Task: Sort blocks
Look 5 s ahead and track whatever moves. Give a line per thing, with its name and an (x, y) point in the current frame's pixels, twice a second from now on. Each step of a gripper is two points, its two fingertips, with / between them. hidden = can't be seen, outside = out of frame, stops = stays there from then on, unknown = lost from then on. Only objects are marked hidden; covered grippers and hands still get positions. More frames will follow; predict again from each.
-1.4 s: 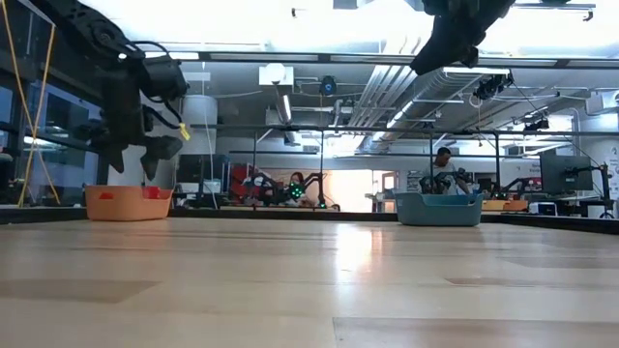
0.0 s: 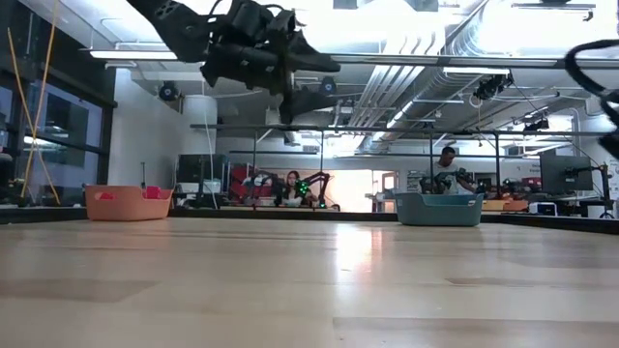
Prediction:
red toy brick: hidden hidden hidden hidden hidden (409, 236) (395, 235) (392, 235) (392, 235) (360, 217) (306, 186)
robot's left gripper: (339, 101)/(341, 69) (280, 107)/(277, 78) (287, 107)/(282, 77) (295, 102)/(296, 79) (298, 97)/(299, 73) (301, 93)/(300, 66) (314, 126)/(318, 108) (379, 149)/(413, 113) (374, 202)/(401, 207) (362, 244)/(398, 248) (350, 237)/(359, 239)
robot's right gripper: outside (568, 222)/(568, 222) outside outside outside (451, 225)/(451, 225) (437, 155)/(437, 155) (506, 125)/(506, 125) (510, 126)/(510, 126) (509, 122)/(509, 122) (504, 121)/(504, 121)

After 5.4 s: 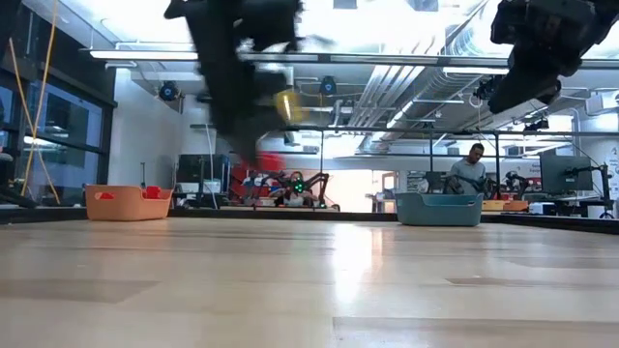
red toy brick: (263, 161) (142, 163) (131, 180) (140, 193) stops
robot's left gripper: (252, 162)/(258, 166) (111, 163)/(122, 166) (108, 167)/(137, 173) (238, 91)/(256, 63) (208, 33)/outside (167, 72)/(161, 39) (166, 78)/(161, 50) (166, 79)/(161, 51) (166, 79)/(161, 51) (166, 79)/(161, 51) (166, 86)/(162, 59)
robot's right gripper: (492, 114)/(492, 114) (479, 104)/(479, 104) (476, 103)/(476, 103) (478, 103)/(478, 103) (467, 24)/(467, 24) outside outside outside (523, 6)/(523, 6) (518, 87)/(518, 87) (523, 106)/(523, 106)

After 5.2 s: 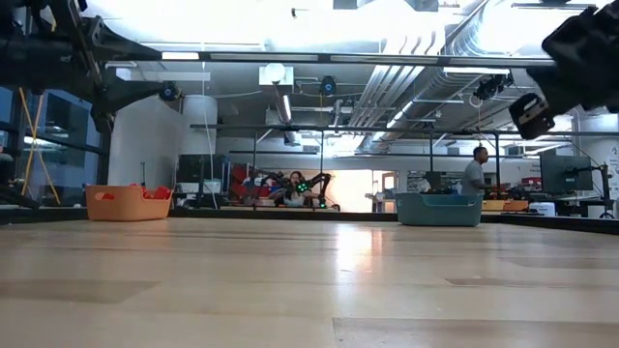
robot's right gripper: (526, 77)/(526, 77) (528, 55)/(528, 56) stops

